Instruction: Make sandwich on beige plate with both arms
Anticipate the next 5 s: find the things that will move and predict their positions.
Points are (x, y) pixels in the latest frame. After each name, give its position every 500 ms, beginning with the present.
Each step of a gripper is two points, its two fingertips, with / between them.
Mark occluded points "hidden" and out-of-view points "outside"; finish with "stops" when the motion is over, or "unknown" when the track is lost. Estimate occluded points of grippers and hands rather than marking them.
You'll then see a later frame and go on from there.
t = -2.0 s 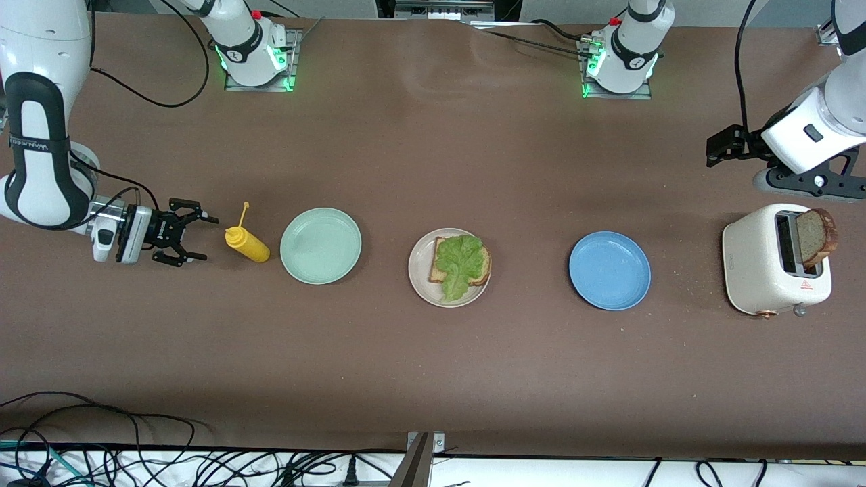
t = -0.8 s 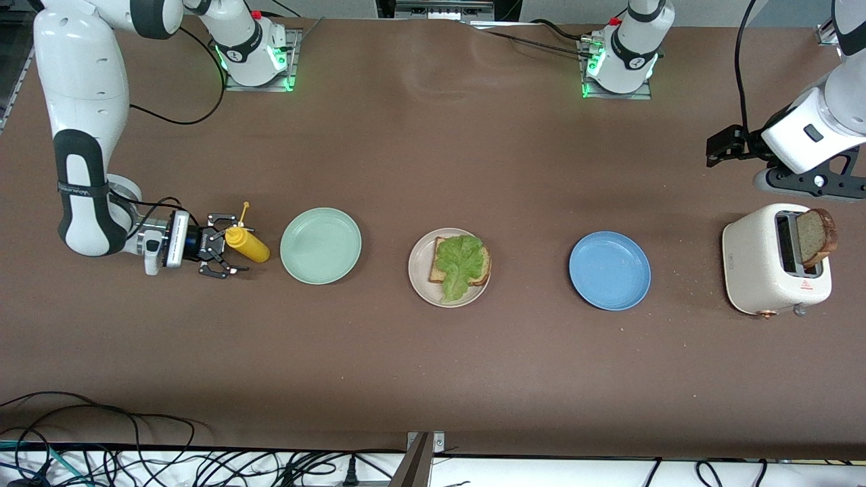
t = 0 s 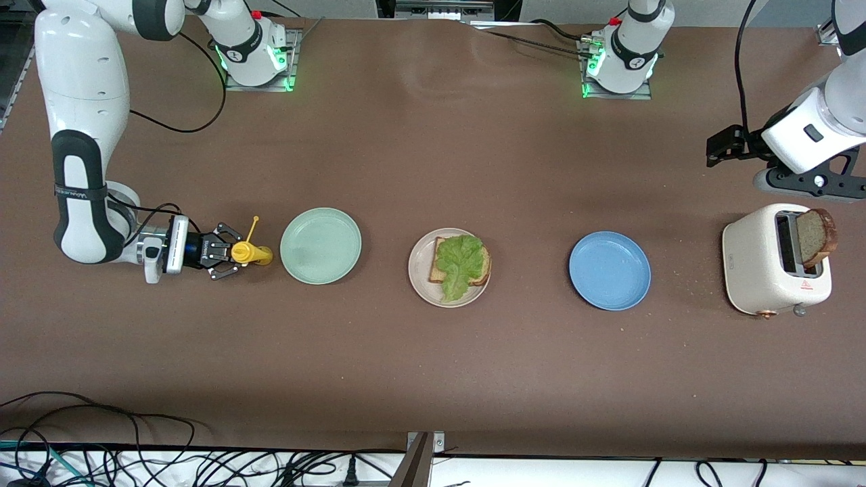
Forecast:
yellow mustard bottle: (250, 253) (231, 263) (239, 272) (282, 279) (309, 260) (336, 245) (365, 239) (363, 241) stops
robot's right gripper: (259, 259)/(260, 251) (240, 267)/(240, 261) (239, 270)/(240, 267) (271, 275)/(272, 272) (307, 262)/(309, 260) (337, 257)/(338, 254) (361, 245)/(361, 242) (353, 249)/(354, 247) stops

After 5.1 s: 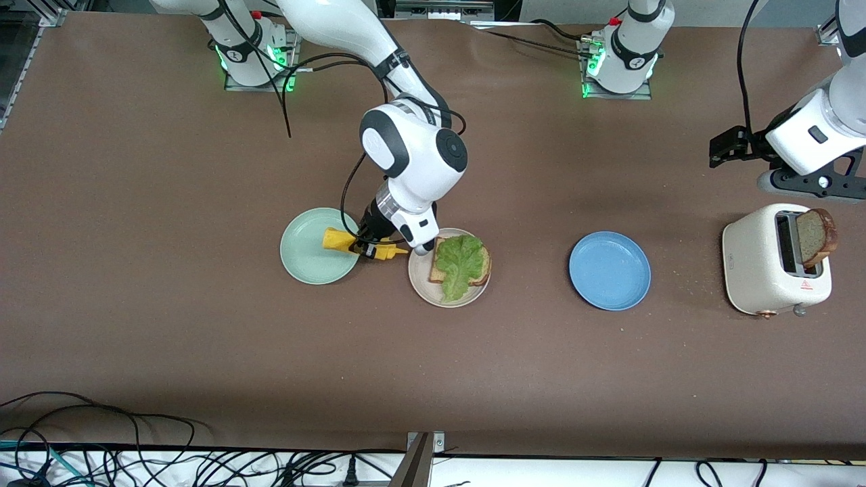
yellow mustard bottle: (357, 243) (354, 229) (353, 223) (353, 224) (329, 239) (284, 268) (278, 275) (249, 275) (237, 255) (231, 241) (239, 236)
robot's right gripper: (351, 250)/(351, 248) (350, 246)/(351, 244) (350, 246)/(351, 244) (351, 230)/(352, 227) (330, 240)/(330, 238) (263, 268)/(264, 265) (253, 272)/(254, 269) (242, 272)/(243, 269) (231, 259)/(231, 256) (238, 236)/(238, 233) (248, 236)/(248, 233)

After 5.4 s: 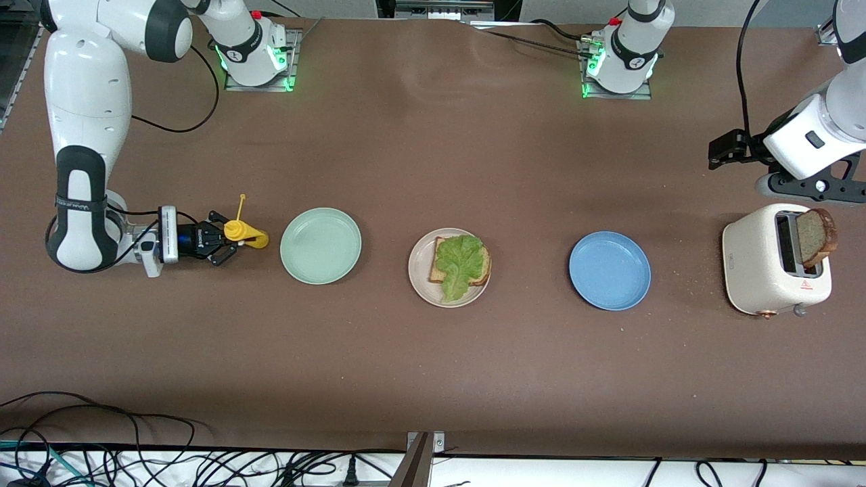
brown-crusted bread slice: (815, 238) (815, 238) (815, 238) (815, 238) (815, 238) (817, 239) (821, 240) (817, 241) (694, 233) (576, 224) (517, 231)
robot's left gripper: (713, 164)/(767, 170) (754, 174)/(815, 177) (802, 201)/(860, 207) (823, 223)/outside (805, 226)/(853, 233) (814, 227)/(833, 230) (827, 230)/(834, 231) (852, 222)/(858, 223) (733, 217)/(736, 219) (595, 215)/(597, 217) (533, 223)/(535, 224)
robot's right gripper: (255, 237)/(254, 234) (249, 246)/(248, 223) (202, 245)/(197, 207) (159, 247)/(151, 207) (145, 248)/(145, 213) (134, 243)/(159, 215) (95, 208)/(141, 190) (101, 189)/(151, 182) (61, 167)/(114, 163) stops

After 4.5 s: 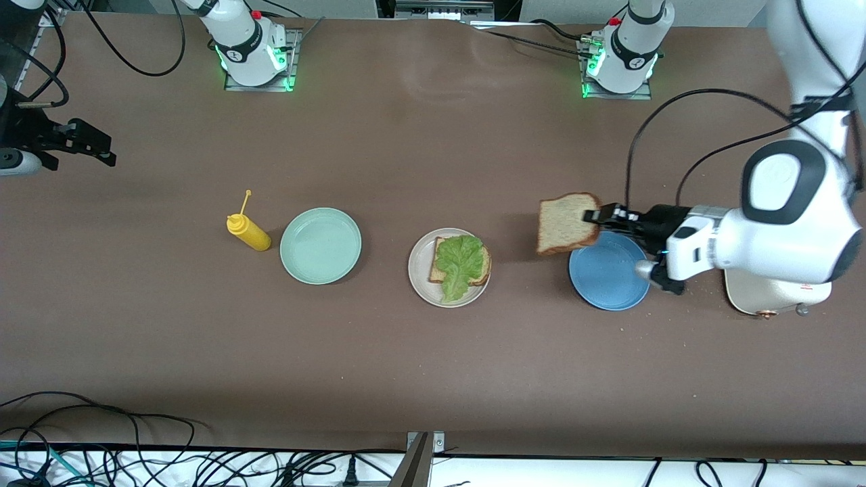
brown-crusted bread slice: (568, 223) (513, 231) (475, 239) (454, 249) (451, 256) (447, 262) stops
robot's left gripper: (588, 215)/(591, 216) (528, 223)/(531, 225) (488, 232)/(490, 233) (465, 241)/(467, 242) (463, 248)/(465, 249) (459, 254)/(461, 254) (466, 258)/(481, 263) (491, 264)/(519, 273) (553, 268)/(585, 281) (633, 264)/(673, 276) (678, 239)/(725, 249)

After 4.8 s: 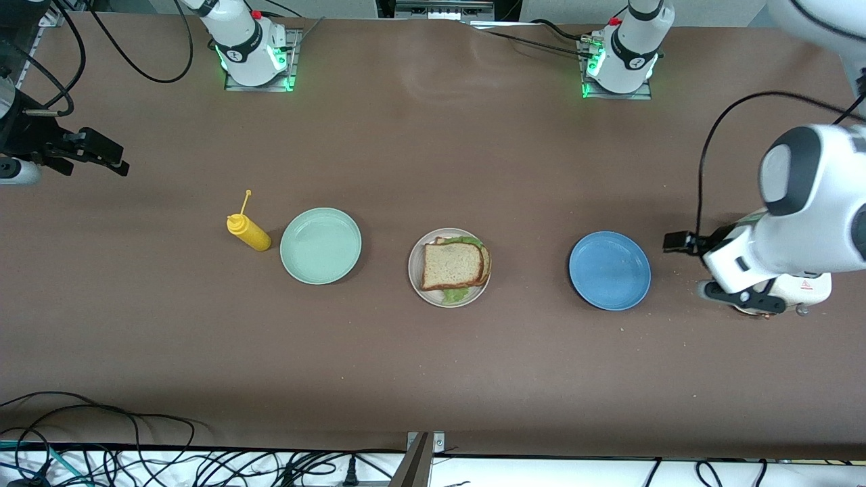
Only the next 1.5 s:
robot's left gripper: (667, 247)/(711, 258) (705, 227)/(757, 234) (733, 184)/(791, 189) (732, 164)/(787, 169)

